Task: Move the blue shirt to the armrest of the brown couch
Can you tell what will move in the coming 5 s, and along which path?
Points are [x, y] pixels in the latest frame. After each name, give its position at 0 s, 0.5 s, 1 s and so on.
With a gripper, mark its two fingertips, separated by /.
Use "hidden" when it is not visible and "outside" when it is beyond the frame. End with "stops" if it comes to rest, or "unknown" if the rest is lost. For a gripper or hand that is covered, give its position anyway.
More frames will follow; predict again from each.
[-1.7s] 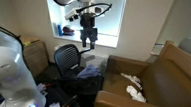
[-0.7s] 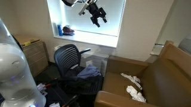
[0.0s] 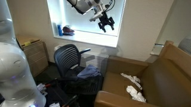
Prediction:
gripper: [113, 30]/[106, 32] [115, 43]/[107, 43] [112, 44]/[104, 44] [101, 51]/[95, 49] [100, 53]/[94, 51] [94, 58]/[88, 56] [94, 60]/[88, 58] [93, 65]/[87, 62] [95, 64]/[89, 63] [93, 68]/[87, 67] [93, 70]/[87, 68]

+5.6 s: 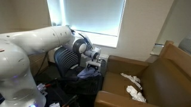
gripper: [95, 72]/[89, 71] [97, 73]/[91, 72] [99, 72]/[93, 72] [97, 72]/[91, 71] [97, 71]/[91, 71] [98, 72]/[92, 72] [95, 71]/[89, 70] [97, 74]/[91, 73] [94, 73]/[90, 73] [92, 74]/[91, 74] [95, 73]/[95, 73]

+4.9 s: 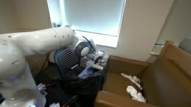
blue shirt: [90, 72] [91, 72] [96, 70] [100, 67] [100, 67] [104, 69] [113, 75] [112, 81] [103, 91] [107, 95] [117, 95]
gripper: [94, 73]/[94, 73] [101, 71]/[101, 71] [107, 64]/[106, 64] [107, 56]/[107, 56] [104, 52]/[104, 52] [110, 54]/[110, 54] [125, 57]/[125, 57] [121, 62]/[121, 62] [104, 77]/[104, 77] [121, 104]/[121, 104] [131, 98]/[131, 98]

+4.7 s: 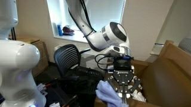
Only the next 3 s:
blue shirt: [110, 96] [121, 95] [142, 90] [132, 100] [124, 104] [121, 105] [120, 105]
gripper: [127, 106]/[127, 106] [142, 92]/[142, 92] [169, 64]/[169, 64] [148, 97]/[148, 97] outside outside outside

